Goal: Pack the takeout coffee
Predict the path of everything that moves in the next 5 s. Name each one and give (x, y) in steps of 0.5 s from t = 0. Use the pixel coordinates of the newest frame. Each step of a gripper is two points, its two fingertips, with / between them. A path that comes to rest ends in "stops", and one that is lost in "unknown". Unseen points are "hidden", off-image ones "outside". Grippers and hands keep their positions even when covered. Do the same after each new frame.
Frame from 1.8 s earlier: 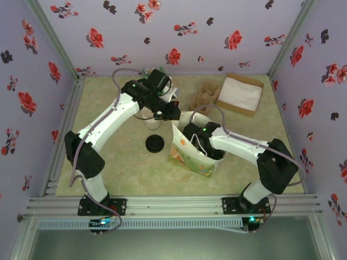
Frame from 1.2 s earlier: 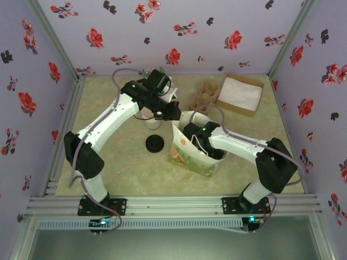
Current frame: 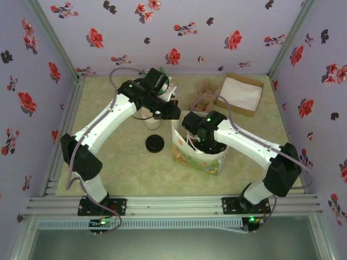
printed paper bag: (198, 144) (198, 141) (199, 141) (199, 140) (200, 140) (200, 140) (198, 141) (192, 144) stops
coffee cup with black lid: hidden (213, 150) (213, 149) (212, 148) (209, 148) (207, 147) (205, 148) (201, 150) stops
robot's left gripper: (179, 118)/(179, 118) (179, 117)/(179, 117) (179, 117)/(179, 117) (179, 117)/(179, 117) (179, 117)/(179, 117) (179, 118)/(179, 118) (177, 120)/(177, 120) (170, 124)/(170, 124) stops
robot's right gripper: (199, 158)/(218, 147) (201, 148)/(221, 137) (201, 142)/(221, 131) (201, 136)/(221, 124) (206, 131)/(227, 119) (213, 116)/(237, 107) (201, 72)/(218, 72) (182, 71)/(193, 72) (167, 75)/(175, 74) (169, 79)/(173, 79) (168, 79)/(171, 78)

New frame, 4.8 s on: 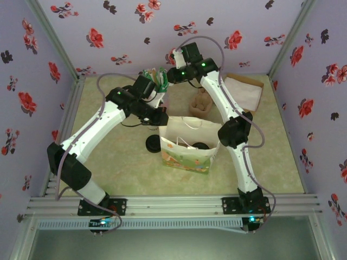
printed paper bag: (190, 144) (190, 144) (190, 144) (191, 143) (192, 142) (193, 140) (195, 134) stops
coffee cup with black lid: (200, 150) (200, 150) (200, 150) (200, 150) (201, 149) (201, 148) (203, 142) (205, 141) stops
white wrapped straw: (165, 89) (165, 89) (165, 89) (174, 84) (187, 77) (200, 77) (207, 111) (206, 121) (209, 112) (224, 96) (214, 109)
robot's left gripper: (167, 124)/(167, 124) (167, 124)/(167, 124) (167, 124)/(167, 124) (166, 124)/(166, 124) (167, 122)/(167, 122) (171, 118)/(171, 118) (173, 113)/(173, 113) (175, 115)/(175, 115) stops
robot's right gripper: (168, 78)/(172, 78) (168, 79)/(170, 79) (169, 79)/(169, 79) (172, 70)/(172, 70) (185, 61)/(185, 61) (216, 71)/(216, 71) (228, 109)/(228, 109) (202, 124)/(203, 124) (217, 105)/(217, 105) (233, 94)/(233, 94) (225, 104)/(225, 103)

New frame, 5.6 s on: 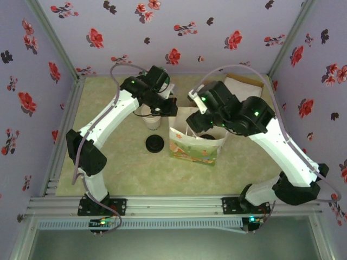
white wrapped straw: (194, 134) (197, 141) (198, 141) (198, 141) (198, 141) (198, 141) (198, 141) (198, 141) (198, 141) hidden hidden
white paper napkin: (240, 94) (240, 94) (240, 94) (240, 94) (240, 93) (240, 93) (242, 80) (246, 67) (235, 66) (223, 89) (211, 111)
robot's right gripper: (192, 119)/(206, 109) (240, 87)/(255, 90) (238, 91)/(248, 96) (236, 93)/(243, 97) (237, 97)/(241, 100) (239, 97)/(240, 97) (244, 84)/(244, 84) (251, 72)/(251, 72) (243, 74)/(243, 75) (215, 117)/(215, 117) (212, 130)/(212, 130)

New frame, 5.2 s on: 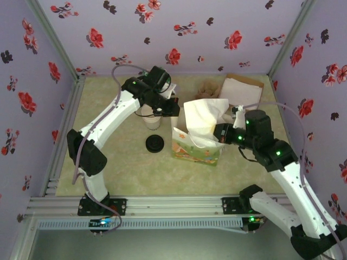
white paper napkin: (206, 120) (202, 123) (202, 128) (202, 129) (204, 130) (206, 130) (208, 131) stops
robot's left gripper: (178, 115)/(178, 115) (179, 116)/(179, 116) (180, 116)/(180, 116) (180, 116)/(180, 116) (180, 117)/(180, 117) (180, 117)/(180, 117) (180, 117)/(180, 117) (180, 117)/(180, 117) (172, 109)/(189, 108) (115, 95)/(138, 94) (84, 122)/(106, 115)
robot's right gripper: (213, 129)/(213, 129) (211, 134)/(211, 134) (205, 136)/(213, 137) (209, 125)/(218, 125) (205, 136)/(211, 135) (207, 116)/(218, 114) (197, 114)/(203, 113) (200, 123)/(212, 121) (215, 96)/(237, 97) (250, 104)/(271, 113) (243, 120)/(262, 127)

